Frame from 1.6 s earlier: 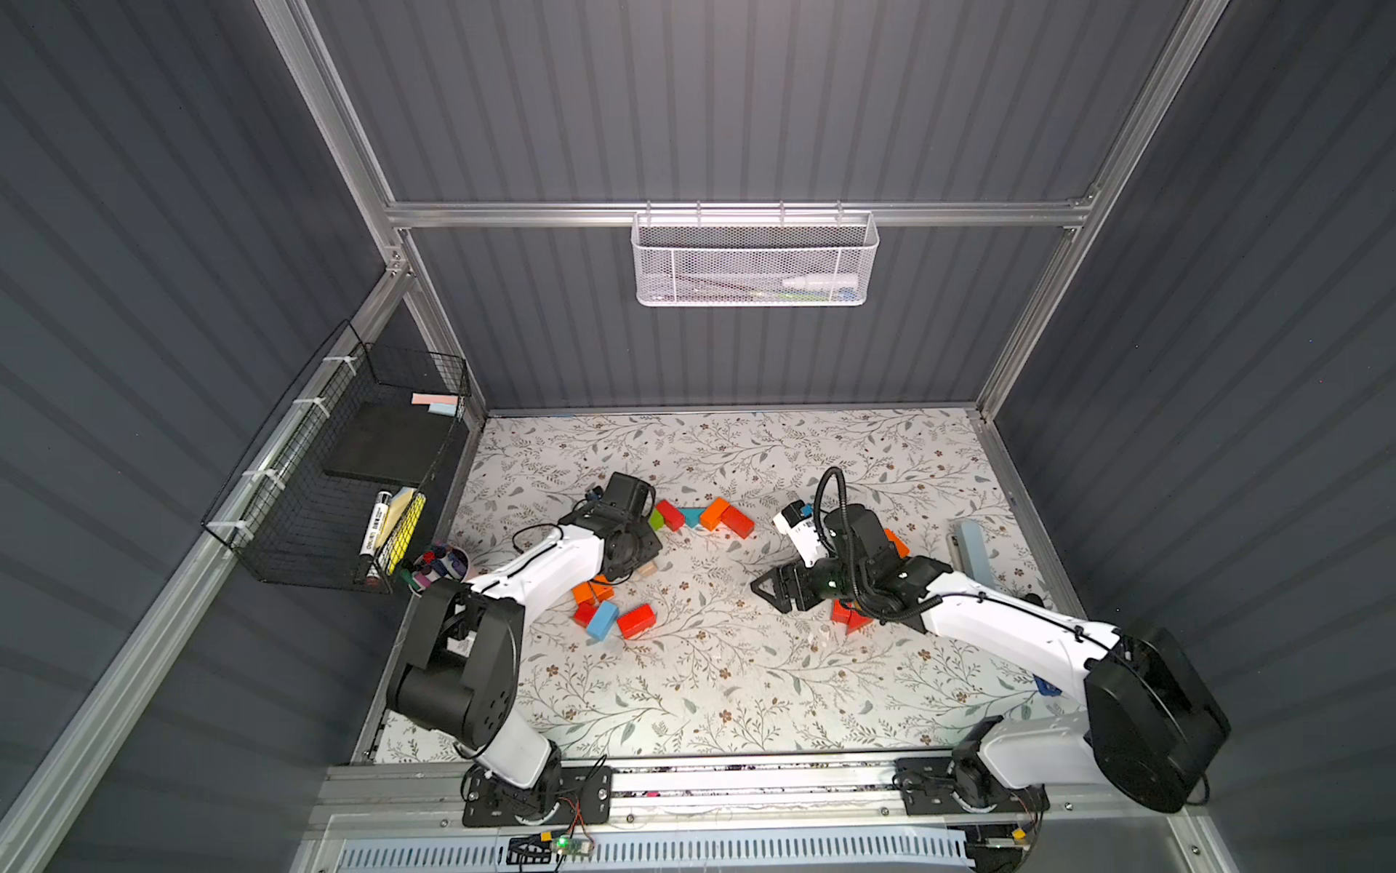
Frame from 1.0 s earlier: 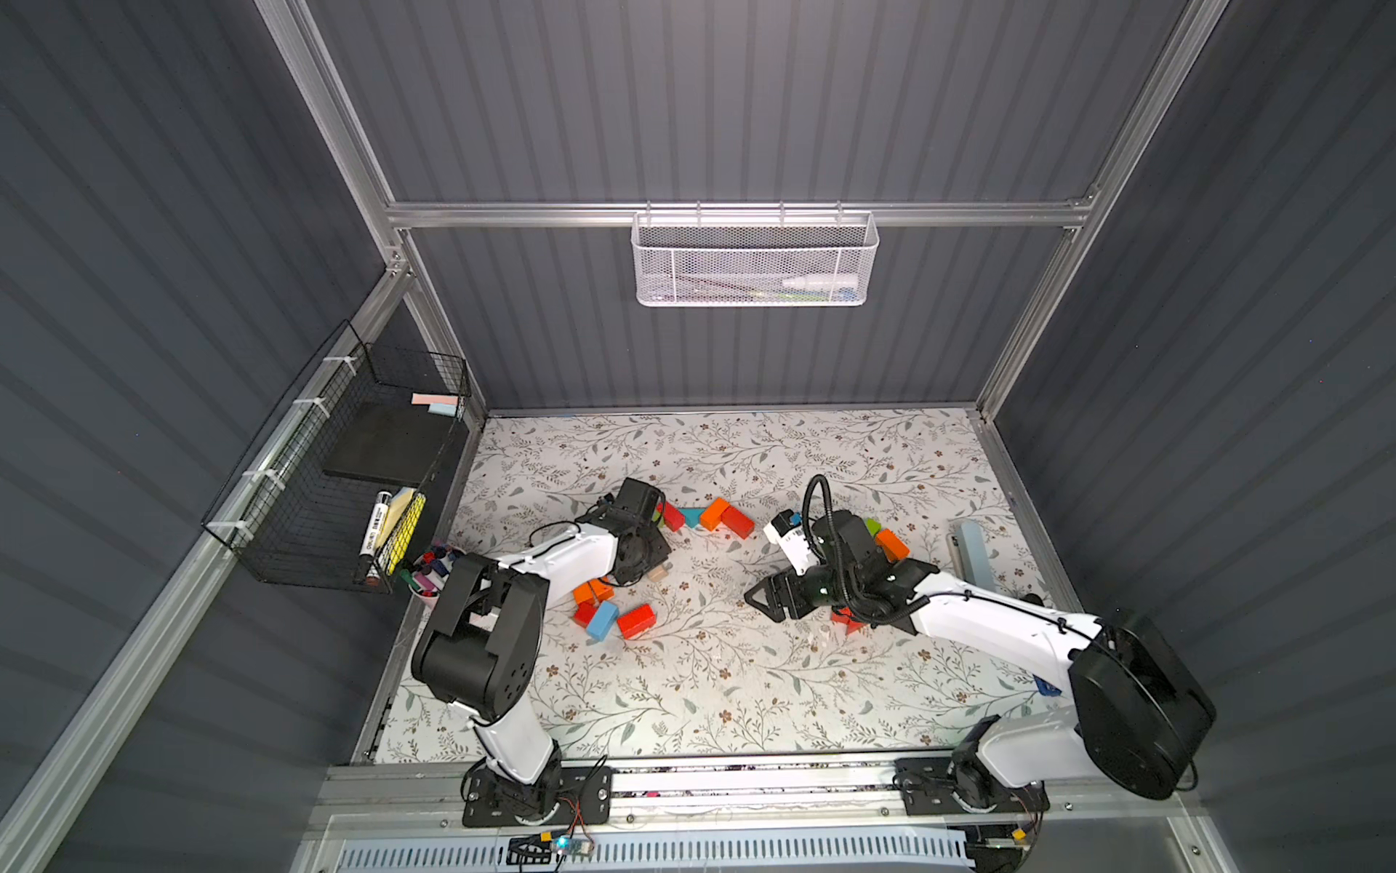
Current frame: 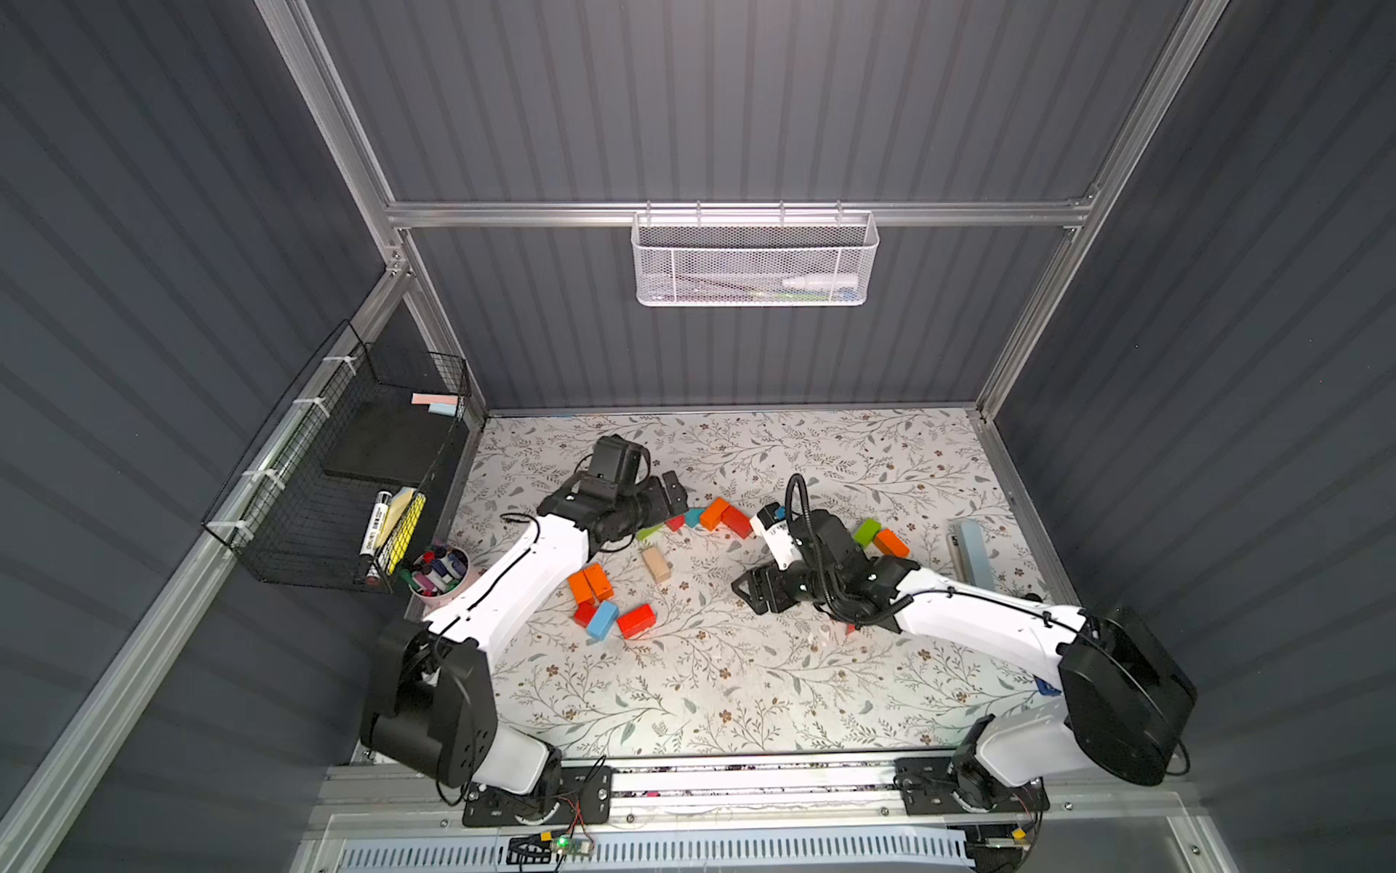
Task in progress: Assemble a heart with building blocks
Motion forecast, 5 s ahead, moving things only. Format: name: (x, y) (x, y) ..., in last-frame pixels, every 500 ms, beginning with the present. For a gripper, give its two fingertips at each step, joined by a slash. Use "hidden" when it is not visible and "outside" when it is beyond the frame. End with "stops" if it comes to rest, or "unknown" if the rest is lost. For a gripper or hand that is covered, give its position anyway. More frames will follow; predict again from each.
robot's left gripper: (639, 518)/(684, 495) (546, 505)/(603, 488) (526, 532)/(586, 520) (516, 528)/(577, 514) (518, 528)/(578, 514) (521, 528)/(581, 515) (524, 526)/(584, 514) (526, 525)/(586, 513) (529, 524)/(588, 512) (535, 528)/(594, 517) (579, 545)/(633, 543)
robot's right gripper: (734, 585)/(764, 570) (683, 562)/(709, 547) (652, 568)/(675, 555) (649, 569)/(670, 557) (657, 569)/(670, 560) (656, 557)/(668, 549) (650, 557)/(662, 548) (652, 553)/(663, 545) (651, 554)/(665, 544) (661, 567)/(683, 550) (696, 595)/(719, 574)

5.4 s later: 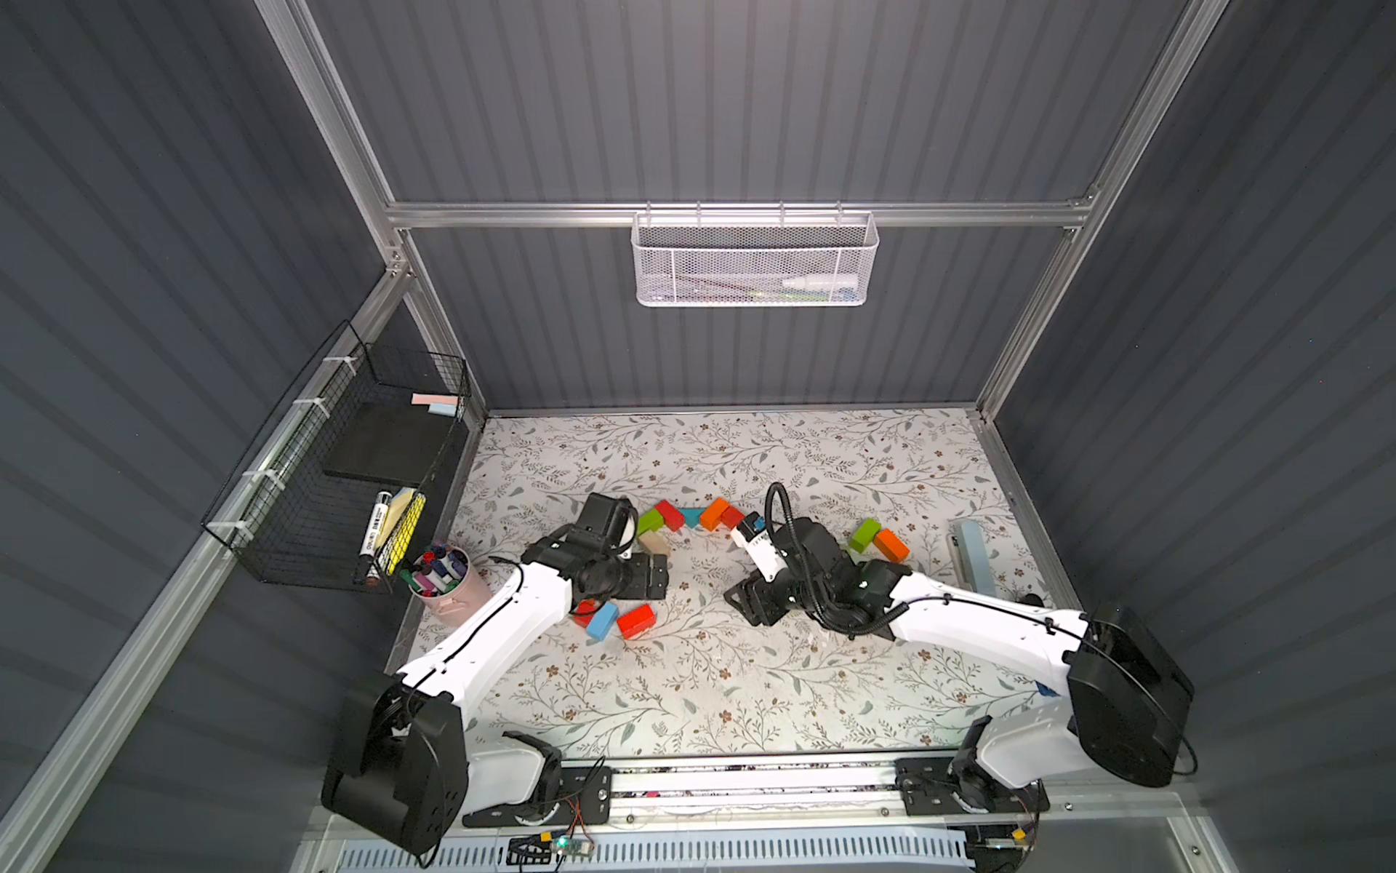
red rectangular block: (635, 620) (630, 629) (635, 631) hidden (659, 627) (691, 624) (713, 589) (722, 574) stops
robot's left gripper: (614, 581)/(666, 578) (619, 620)/(671, 614) (636, 629)/(684, 627) (627, 623)/(661, 622) (641, 615)/(658, 615) (688, 606)/(704, 610) (714, 575)/(729, 582) (728, 560)/(742, 569) stops
robot's right gripper: (726, 594)/(750, 575) (735, 598)/(759, 579) (741, 595)/(767, 577) (741, 595)/(766, 577) (743, 597)/(768, 580) (771, 588)/(799, 574) (799, 588)/(830, 576) (800, 595)/(838, 580) stops

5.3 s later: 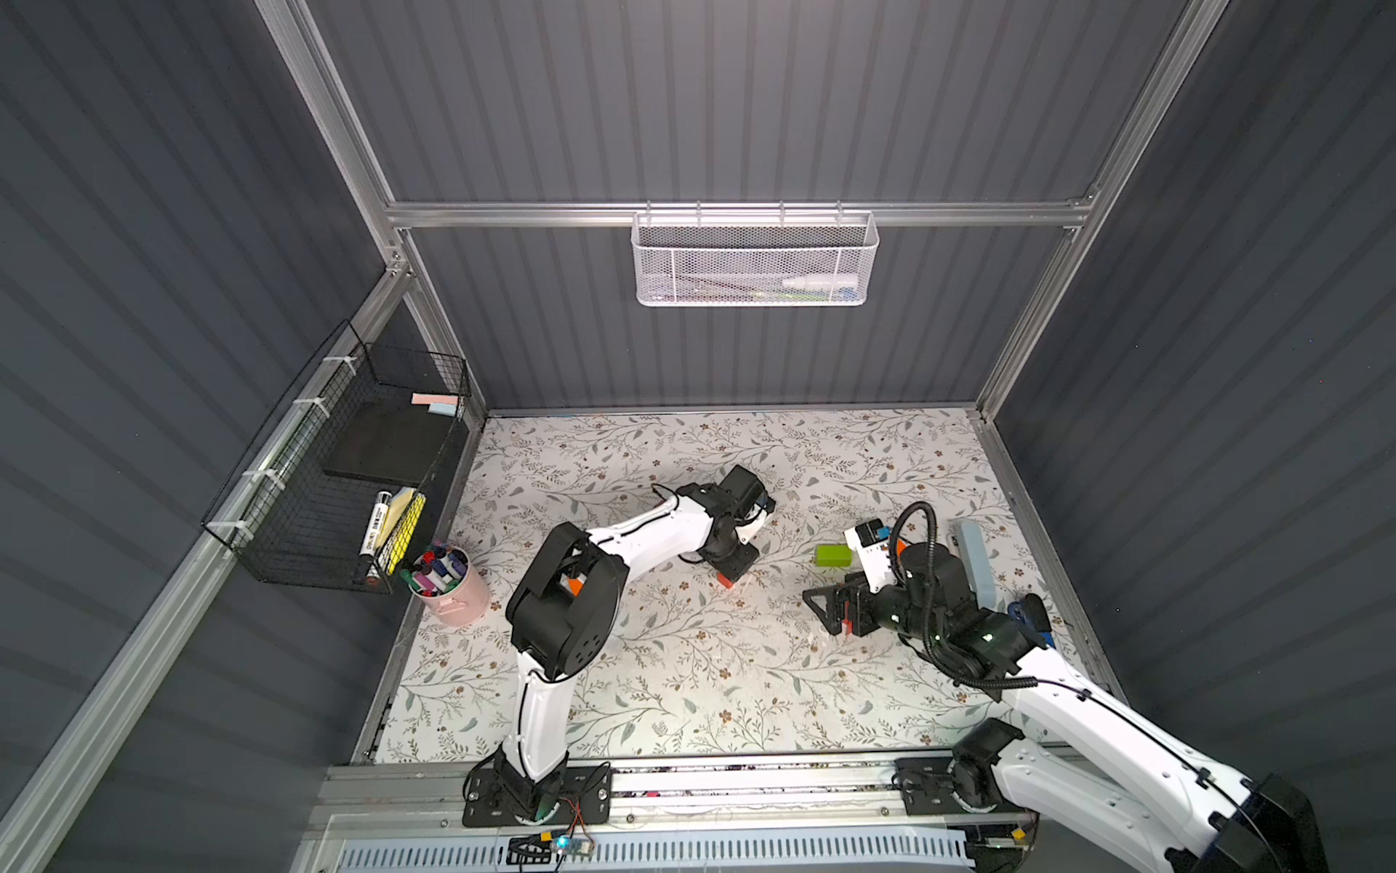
red rectangular block: (729, 574) (729, 574) (722, 559) (722, 549) stops
robot's left gripper: (727, 559)/(742, 571) (728, 564)/(740, 573) (722, 547)/(733, 556) (720, 539)/(731, 548) (723, 536)/(734, 545) (721, 536)/(736, 547) (694, 514)/(728, 531) (580, 542)/(629, 529) (592, 578)/(630, 558) stops

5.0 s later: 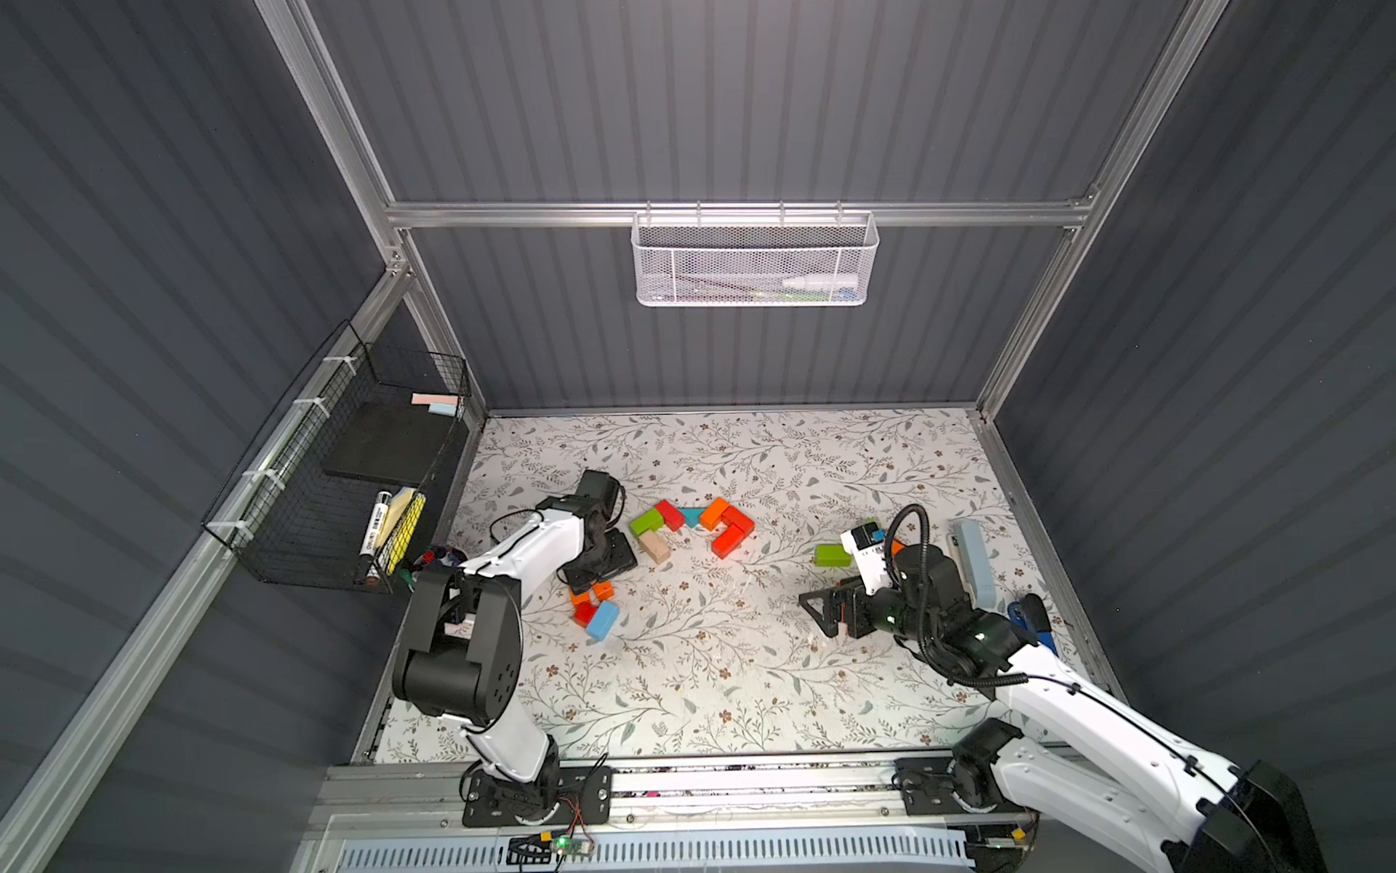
orange rectangular block: (602, 585) (606, 585) (619, 587) hidden hidden hidden hidden (705, 563) stops
robot's left gripper: (592, 585)/(625, 567) (600, 582)/(619, 571) (611, 582)/(625, 574) (655, 552)/(671, 552) (687, 543)/(700, 551) (696, 555)/(706, 565) (698, 554)/(708, 564) (700, 554)/(711, 564) stops

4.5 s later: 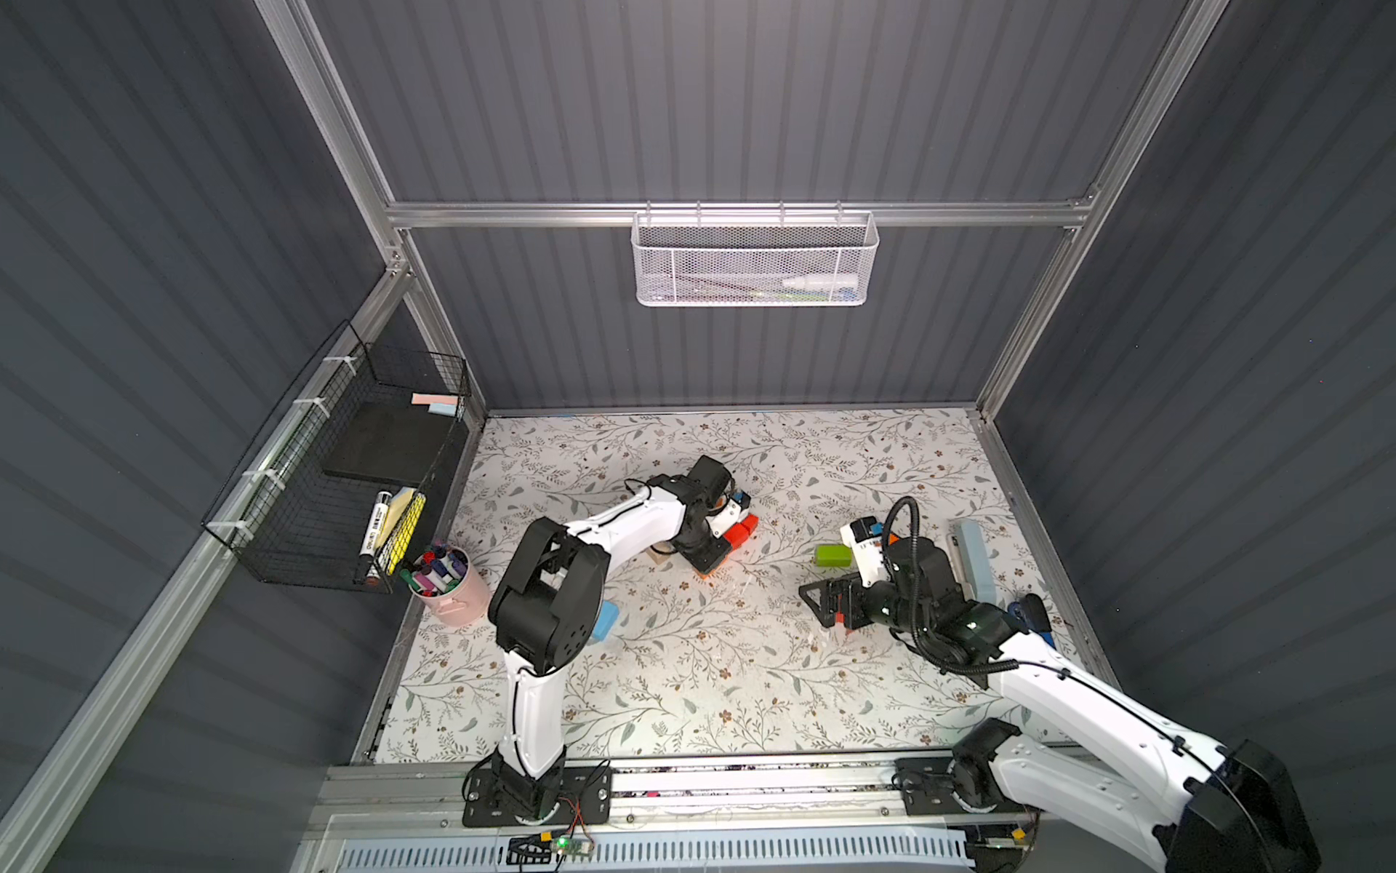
robot's right gripper: (802, 588)/(841, 577) (801, 587)/(840, 577) (782, 544)/(816, 542) (762, 510)/(785, 515) (744, 500)/(763, 507) (740, 502)/(758, 509) (738, 506)/(753, 512) (738, 506)/(752, 512) (738, 507)/(751, 513) (738, 507)/(752, 513) (746, 501)/(763, 506)

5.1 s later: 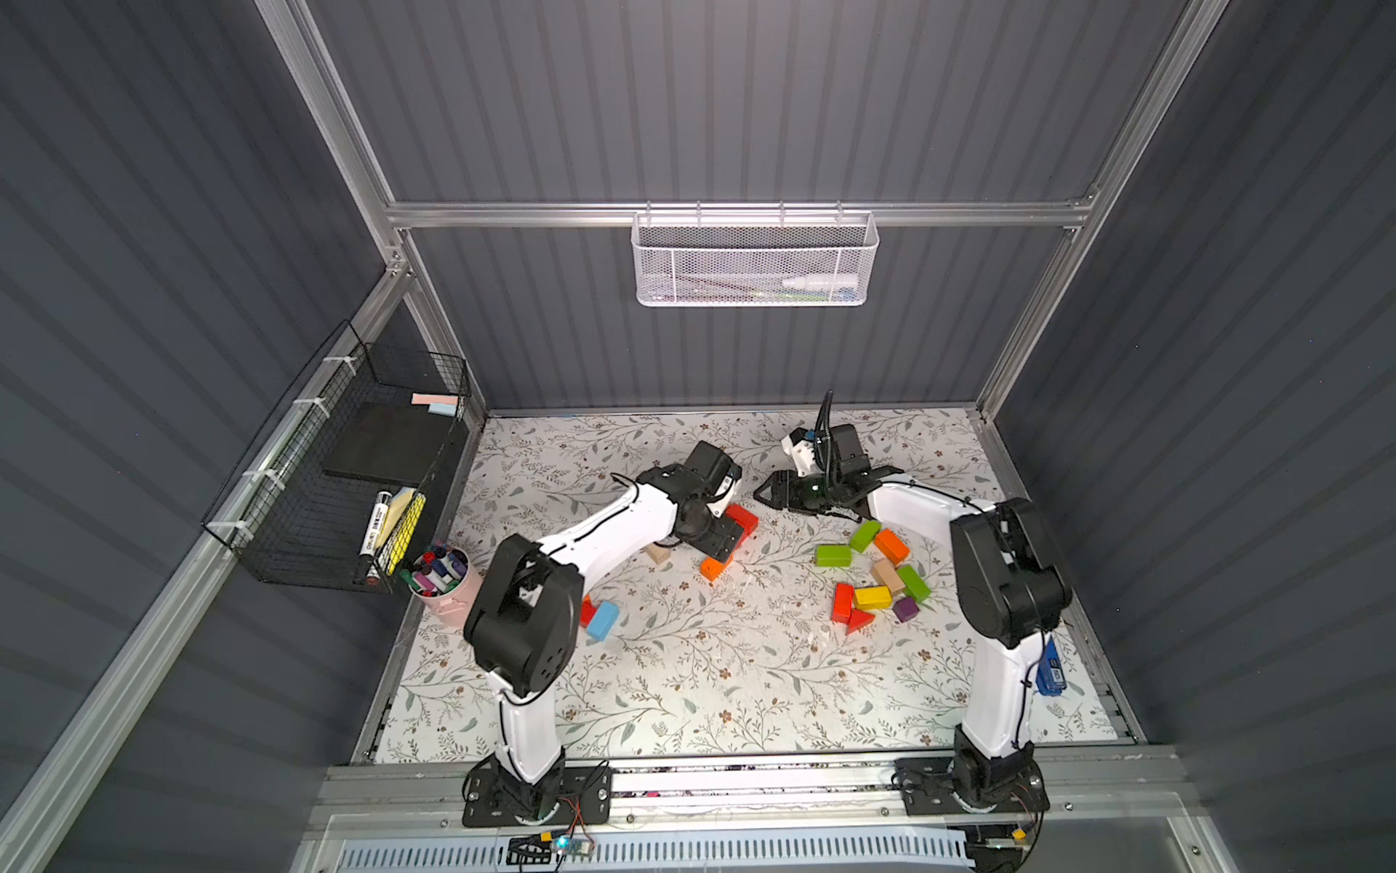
orange rectangular block: hidden (578, 591) (578, 591) (580, 590) (600, 593) (648, 606) (672, 596) (676, 589) stops
robot's left gripper: (696, 530)/(731, 547) (578, 568)/(630, 557) (565, 577)/(601, 565) (571, 590)/(588, 582) (593, 576)/(608, 568) (645, 604)/(658, 595) (663, 594)/(690, 576) (626, 537)/(674, 513) (561, 528)/(620, 519) (545, 542)/(605, 538) (547, 540)/(607, 536)
robot's right gripper: (754, 494)/(773, 498) (751, 525)/(774, 521) (734, 569)/(758, 559) (738, 569)/(763, 559) (740, 574)/(764, 565) (745, 581)/(770, 572) (748, 588)/(772, 577) (715, 602)/(739, 589) (668, 593)/(693, 580) (671, 599)/(691, 587) (680, 593)/(692, 584)

